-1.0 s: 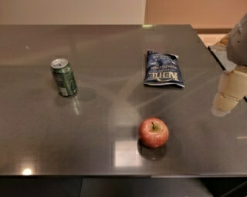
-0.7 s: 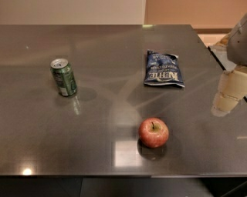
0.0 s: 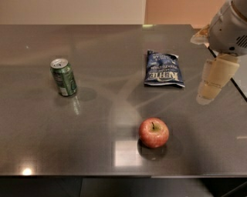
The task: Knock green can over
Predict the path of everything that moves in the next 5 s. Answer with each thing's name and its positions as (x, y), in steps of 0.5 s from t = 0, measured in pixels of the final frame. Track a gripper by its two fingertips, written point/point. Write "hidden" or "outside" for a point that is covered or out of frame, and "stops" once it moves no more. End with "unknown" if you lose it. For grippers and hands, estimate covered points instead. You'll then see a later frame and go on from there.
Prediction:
robot gripper: (203, 101)/(193, 40) (172, 88)/(160, 33) (138, 83)/(128, 31) (112, 82)/(107, 32) (94, 80)/(99, 35) (84, 81)/(91, 40) (76, 83)/(85, 45) (69, 85)/(79, 48) (63, 86)/(75, 50) (59, 86)/(70, 55) (55, 81)/(61, 63)

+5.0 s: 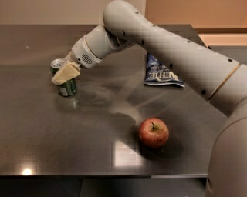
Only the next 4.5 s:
green soda can: (64, 77) (65, 73) (68, 63) (80, 56) (92, 48) (107, 51) (119, 58) (126, 65) (131, 72) (127, 76)
robot gripper: (55, 81)/(61, 63) (56, 75)/(62, 61) (60, 66)/(65, 50) (73, 59)/(76, 43) (86, 52)/(87, 35) (102, 55)/(102, 37) (115, 63)/(114, 44) (122, 70)/(120, 51) (127, 78)/(123, 59) (127, 83)/(122, 63)

